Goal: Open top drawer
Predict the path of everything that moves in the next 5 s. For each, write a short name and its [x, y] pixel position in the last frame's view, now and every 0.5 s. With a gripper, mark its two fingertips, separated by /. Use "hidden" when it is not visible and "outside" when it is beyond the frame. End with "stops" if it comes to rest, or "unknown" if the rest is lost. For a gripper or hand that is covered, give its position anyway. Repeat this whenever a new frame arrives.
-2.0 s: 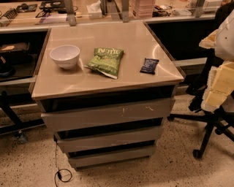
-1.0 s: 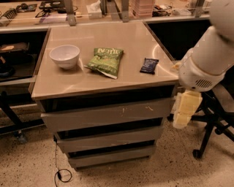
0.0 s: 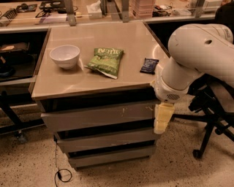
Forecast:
robot gripper with yellow fingers: [158, 133]/[151, 84] [151, 140]/[145, 94] [147, 145]/[142, 102] [148, 142]/[144, 100] [149, 140]/[146, 98] [147, 137]/[145, 97] [146, 135]/[144, 95] [144, 134]/[143, 98] [142, 129]/[142, 101] [141, 123]/[142, 105] [140, 118]/[142, 108]

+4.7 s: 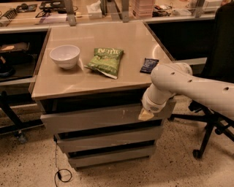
grey top drawer: [108, 112] [108, 112] [108, 113] [109, 115] [109, 117] [109, 119] [110, 122] [110, 124] [111, 126] [111, 128] [112, 131]
robot gripper with yellow fingers: [140, 119]/[141, 108] [140, 117]/[142, 109] [141, 116]/[142, 109] [141, 116]/[142, 110] [141, 118]/[142, 111] [143, 123]/[143, 115] [145, 128]/[145, 120] [146, 131]/[146, 122] [147, 134]/[147, 125] [149, 137]/[149, 128] [151, 142]/[151, 133]

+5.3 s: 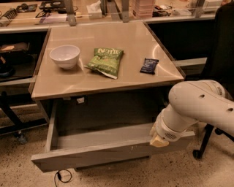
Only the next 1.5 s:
grey top drawer: [112, 132] [112, 134] [112, 136] [113, 138]
robot gripper with yellow fingers: [151, 144]/[151, 135] [152, 146]/[152, 138] [154, 148]/[154, 140] [155, 148]/[155, 141]

